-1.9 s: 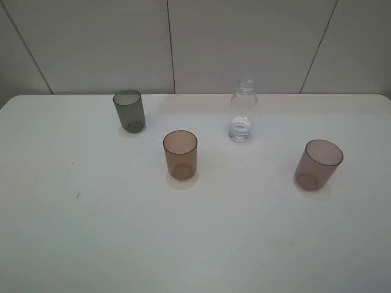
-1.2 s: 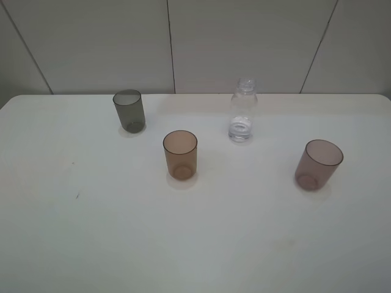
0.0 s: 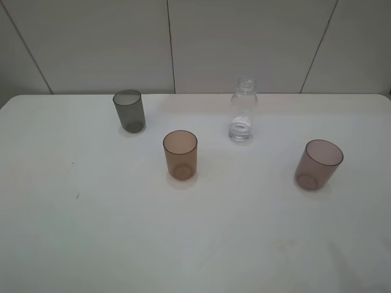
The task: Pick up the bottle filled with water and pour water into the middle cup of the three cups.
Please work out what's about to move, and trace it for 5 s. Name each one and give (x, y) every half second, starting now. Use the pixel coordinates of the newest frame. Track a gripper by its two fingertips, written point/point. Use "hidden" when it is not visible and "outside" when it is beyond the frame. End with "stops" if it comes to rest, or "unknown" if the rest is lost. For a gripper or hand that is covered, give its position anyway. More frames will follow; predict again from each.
black robot gripper: outside (230, 100)/(277, 85) (228, 104)/(274, 90) (231, 102)/(275, 93) (231, 103)/(274, 96) (231, 104)/(273, 99) (229, 104)/(271, 100) (225, 102)/(267, 100) (225, 102)/(266, 101) (225, 103)/(265, 101) (224, 105)/(264, 103)

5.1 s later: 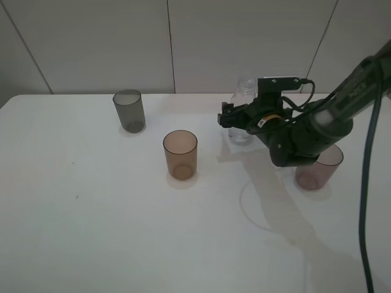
clear plastic bottle: (243, 110) (244, 110) (245, 104) (242, 92) (235, 91) (229, 97) (224, 104) (220, 106) (215, 109) (213, 111) (213, 105)
black robot gripper: (224, 105)/(264, 104) (228, 104)/(260, 104) (230, 100)/(258, 97) (226, 95)/(254, 82) (221, 99)/(243, 76) (222, 108)/(234, 81) (223, 116)/(225, 85) (220, 119)/(219, 89) (217, 122)/(213, 93) (215, 125)/(208, 96) (217, 120)/(205, 93)

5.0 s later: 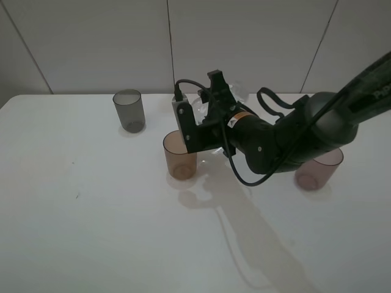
clear plastic bottle: (213, 105) (214, 101) (213, 99) (213, 97) (213, 96) (212, 92) (211, 90) (212, 93) (215, 98) (227, 98) (244, 88)
black robot gripper: (217, 120)/(205, 93) (219, 112)/(205, 86) (219, 110)/(203, 84) (220, 108)/(202, 82) (221, 105)/(200, 81) (221, 101)/(198, 79) (221, 99)/(196, 78) (220, 102)/(198, 80) (220, 110)/(203, 85) (224, 108)/(224, 80) (230, 95)/(253, 74)

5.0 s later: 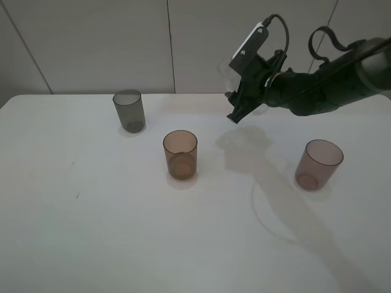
clear plastic bottle: (244, 88) (245, 88) (246, 96) (246, 103) stops
black robot gripper: (230, 95)/(252, 74) (227, 88)/(257, 79) (224, 88)/(258, 78) (220, 87)/(259, 76) (253, 74)/(291, 63) (330, 75)/(367, 62) outside outside outside outside outside

